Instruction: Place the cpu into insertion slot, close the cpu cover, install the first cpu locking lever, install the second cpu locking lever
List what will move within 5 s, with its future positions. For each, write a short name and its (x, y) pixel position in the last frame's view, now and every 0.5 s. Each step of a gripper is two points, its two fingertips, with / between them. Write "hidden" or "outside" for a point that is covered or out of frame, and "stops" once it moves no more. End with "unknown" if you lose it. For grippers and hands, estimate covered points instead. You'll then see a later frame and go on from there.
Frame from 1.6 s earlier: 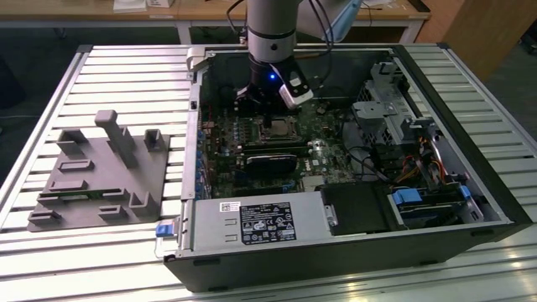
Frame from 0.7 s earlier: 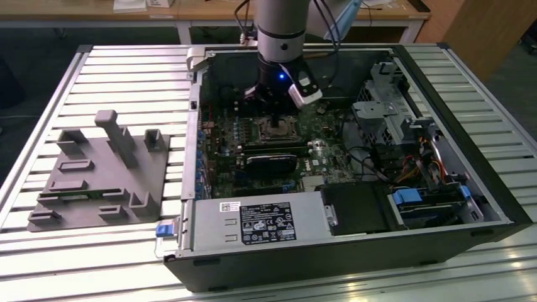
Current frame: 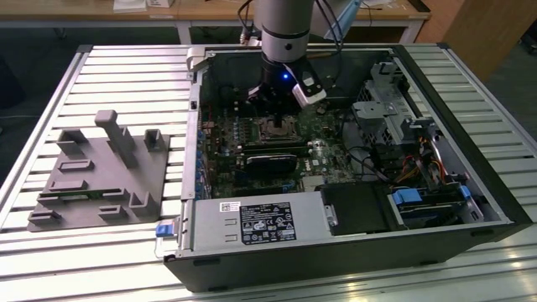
gripper: (278, 129)/(278, 129) (278, 128)/(278, 128) (278, 127)/(278, 128) (278, 127)/(278, 127) (277, 127)/(277, 127) (275, 127)/(275, 127) (272, 128)/(271, 128) (269, 128)/(268, 128) stops

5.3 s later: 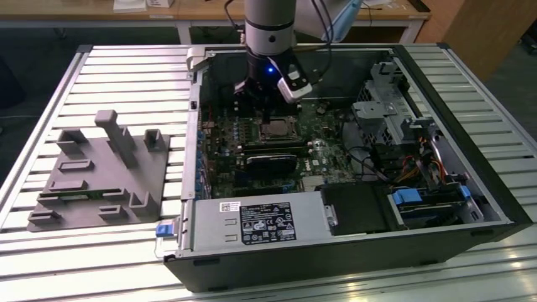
gripper: (267, 125)/(267, 125) (267, 124)/(267, 124) (267, 122)/(267, 122) (267, 121)/(267, 121) (267, 120)/(267, 120) (264, 121)/(264, 121) (262, 121)/(262, 121) (261, 121)/(260, 121) (259, 121)/(259, 121) stops

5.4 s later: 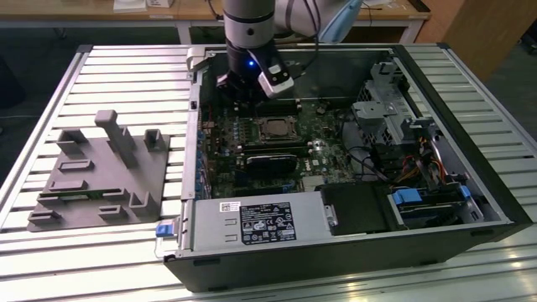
metal cpu locking lever: (253, 107) (253, 107) (253, 107) (253, 107) (253, 107) (253, 106) (254, 106) (256, 105) (257, 105) (260, 106) (264, 108)
gripper: (253, 118)/(253, 118) (251, 116)/(251, 117) (249, 114)/(249, 114) (248, 111)/(248, 111) (247, 109)/(247, 109) (247, 107)/(246, 107) (247, 107)/(246, 107) (249, 107)/(249, 107) (253, 107)/(252, 107) (257, 107)/(257, 107) (261, 106)/(261, 106)

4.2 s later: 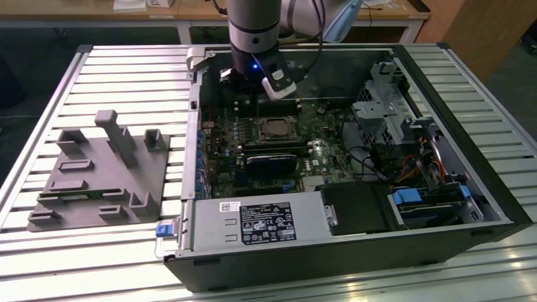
metal cpu locking lever: (258, 105) (261, 107) (265, 108) (269, 110) stops
gripper: (254, 107)/(254, 107) (259, 107)/(259, 107) (263, 106)/(263, 106) (268, 106)/(267, 106) (268, 106)/(268, 106) (268, 106)/(268, 106) (270, 107)/(269, 107) (271, 107)/(271, 107) (271, 108)/(271, 108) (272, 108)/(272, 108) (277, 108)/(276, 108)

